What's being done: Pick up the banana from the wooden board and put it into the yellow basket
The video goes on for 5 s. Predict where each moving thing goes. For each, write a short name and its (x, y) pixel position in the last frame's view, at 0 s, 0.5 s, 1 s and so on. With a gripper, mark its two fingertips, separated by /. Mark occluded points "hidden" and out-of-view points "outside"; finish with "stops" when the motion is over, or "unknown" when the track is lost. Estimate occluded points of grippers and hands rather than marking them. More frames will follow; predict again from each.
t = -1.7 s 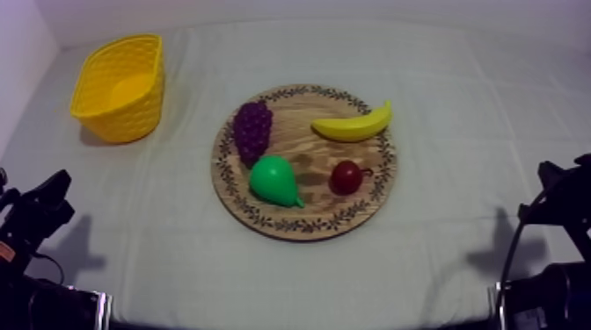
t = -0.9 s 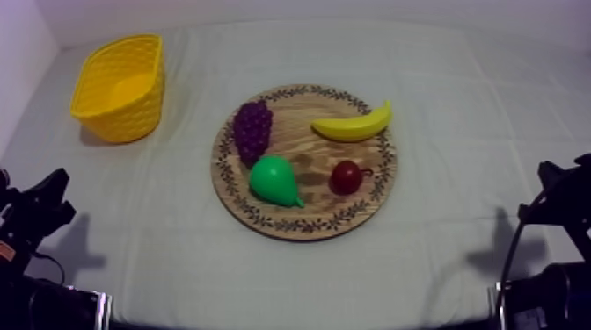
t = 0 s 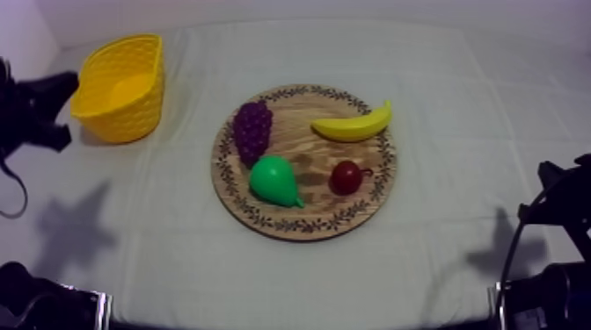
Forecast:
yellow banana: (353, 126) (353, 126) (353, 126) (353, 126) (353, 126) (353, 126) (353, 126) (353, 126) (353, 126) (353, 127) (341, 113)
robot's left gripper: (81, 76)/(81, 76) outside (278, 44)/(280, 47) (287, 92)/(289, 96) (269, 86)/(299, 128) (264, 83)/(297, 126) (282, 81)/(312, 122) (314, 87)/(336, 127) (337, 102)/(355, 140) (340, 118)/(353, 144) (344, 109)/(355, 130)

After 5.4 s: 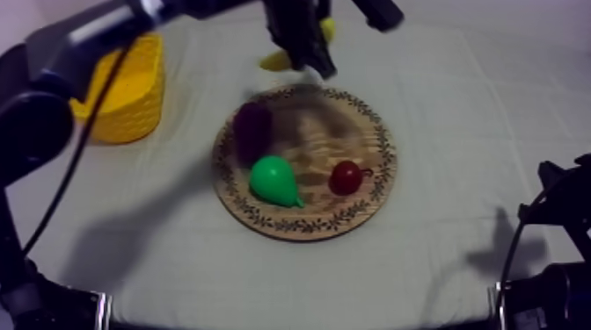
yellow banana: (299, 53) (178, 25) (105, 58) (110, 84) (112, 94) (113, 96) stops
robot's left gripper: (291, 49)/(307, 67) (155, 7)/(174, 17) (104, 67)/(122, 72) (113, 84)/(131, 88) (119, 84)/(137, 87) (115, 78)/(138, 82) (112, 63)/(113, 63) (51, 107)/(51, 107) (49, 170)/(49, 170) (62, 180)/(62, 180) (67, 175)/(67, 174)

